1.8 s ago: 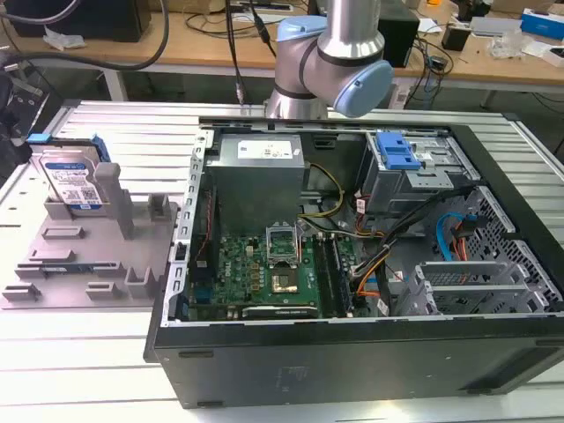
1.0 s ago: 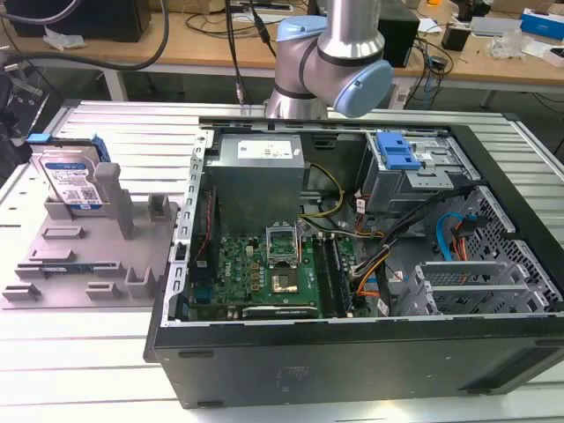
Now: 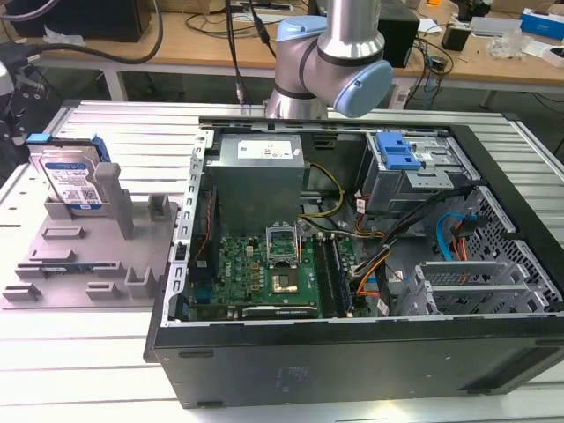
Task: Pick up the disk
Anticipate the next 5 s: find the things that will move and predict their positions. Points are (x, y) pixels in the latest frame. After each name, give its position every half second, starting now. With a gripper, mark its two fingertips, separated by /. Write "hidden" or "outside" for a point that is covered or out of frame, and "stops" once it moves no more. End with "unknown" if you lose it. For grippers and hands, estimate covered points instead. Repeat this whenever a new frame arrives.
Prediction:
robot gripper: (19, 171)/(26, 153) (23, 167)/(28, 150) (28, 163)/(30, 146) (33, 159)/(32, 141) (39, 155)/(36, 136) (40, 154)/(37, 134) (39, 153)/(36, 133) (37, 152)/(35, 133) (34, 152)/(34, 134) stops

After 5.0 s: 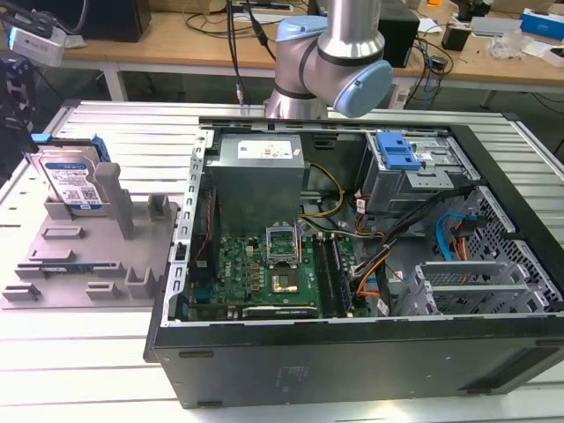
robot gripper: (30, 154)/(32, 136) (28, 157)/(35, 137) (26, 160)/(38, 139) (24, 163)/(41, 141) (22, 167)/(44, 143) (28, 156)/(49, 134) (34, 146)/(55, 126) (34, 143)/(54, 123) (33, 141)/(52, 121) (30, 143)/(48, 123) (29, 145)/(48, 125)

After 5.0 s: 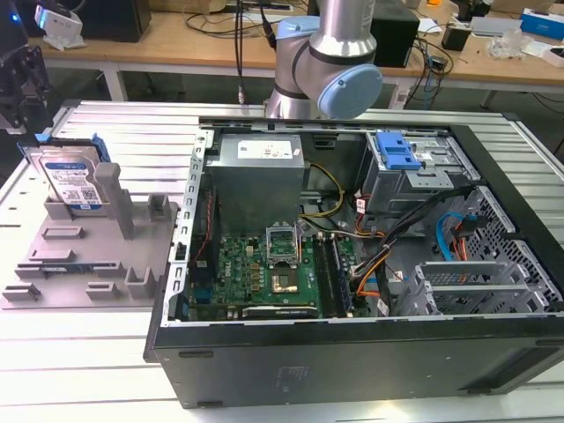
robot gripper: (29, 145)/(48, 125) (29, 146)/(48, 126) (30, 147)/(48, 127) (31, 150)/(49, 129) (32, 152)/(50, 131) (34, 154)/(51, 132) (35, 156)/(52, 135) (36, 158)/(53, 137) (37, 160)/(54, 139) stops

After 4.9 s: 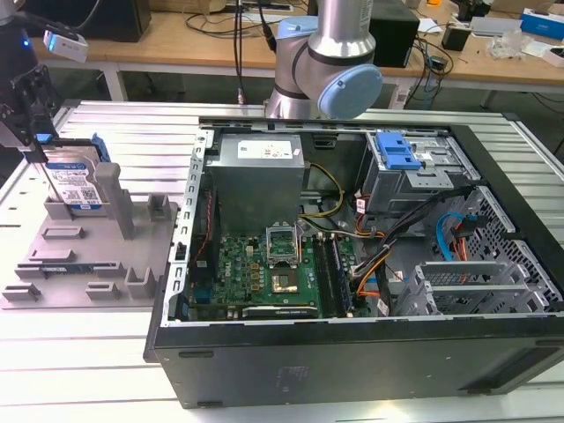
robot gripper: (39, 162)/(55, 142) (40, 164)/(55, 144) (41, 165)/(56, 145) (41, 166)/(56, 146) (42, 166)/(56, 148) (43, 167)/(56, 149) (43, 167)/(56, 150) (43, 167)/(56, 150) (44, 167)/(54, 153) stops

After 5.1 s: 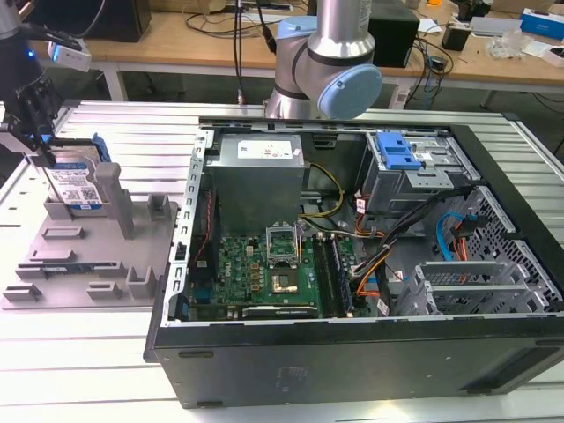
hard disk in blue caddy: (76, 176) (76, 176) (75, 175) (74, 172) (71, 167) (65, 153) (58, 137) (50, 119) (42, 101) (35, 85) (31, 73)
robot gripper: (46, 167)/(51, 156) (46, 167)/(51, 156) (45, 165)/(51, 155) (43, 162)/(49, 152) (40, 156)/(45, 145) (32, 140)/(38, 130) (23, 122)/(29, 111) (14, 101)/(20, 90) (5, 80)/(10, 70) outside outside

